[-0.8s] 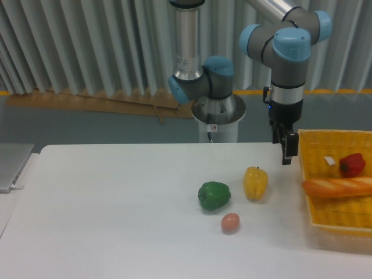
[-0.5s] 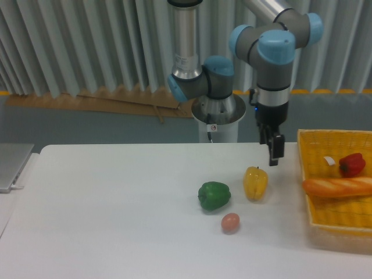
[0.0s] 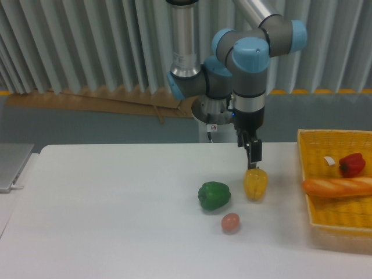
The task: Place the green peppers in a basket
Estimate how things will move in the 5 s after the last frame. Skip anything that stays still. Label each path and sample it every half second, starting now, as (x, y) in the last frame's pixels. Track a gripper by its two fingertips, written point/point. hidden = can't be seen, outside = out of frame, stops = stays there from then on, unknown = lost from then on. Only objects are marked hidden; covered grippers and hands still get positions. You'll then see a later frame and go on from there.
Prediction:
gripper: (252, 167)/(242, 147) (246, 174)/(236, 154) (250, 190)/(238, 171) (236, 195)/(223, 176) (214, 188)/(204, 166) (214, 196)/(204, 174) (224, 199)/(215, 176) (225, 201)/(217, 178) (217, 205)/(208, 183) (218, 205)/(210, 185) (220, 202)/(215, 189)

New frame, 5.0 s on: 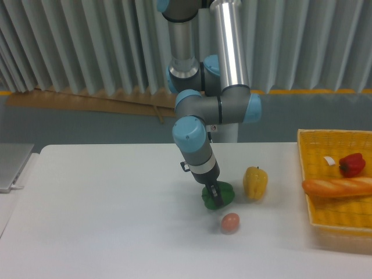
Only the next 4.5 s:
green bell pepper: (218, 195) (228, 188) (248, 170) (273, 156) (304, 156) (328, 158) (338, 162) (326, 163) (330, 164) (332, 162)
red bell pepper: (352, 164) (352, 164) (352, 164) (352, 164) (352, 164) (352, 164) (352, 164) (355, 164) (358, 163) (359, 163)
gripper: (220, 202)/(215, 189) (230, 194)/(224, 183) (246, 174)/(241, 163) (274, 161)/(270, 149) (306, 158)/(303, 148) (330, 165)/(327, 154) (340, 166)/(338, 156) (339, 172)/(335, 150) (333, 178)/(325, 155) (320, 183)/(314, 161)

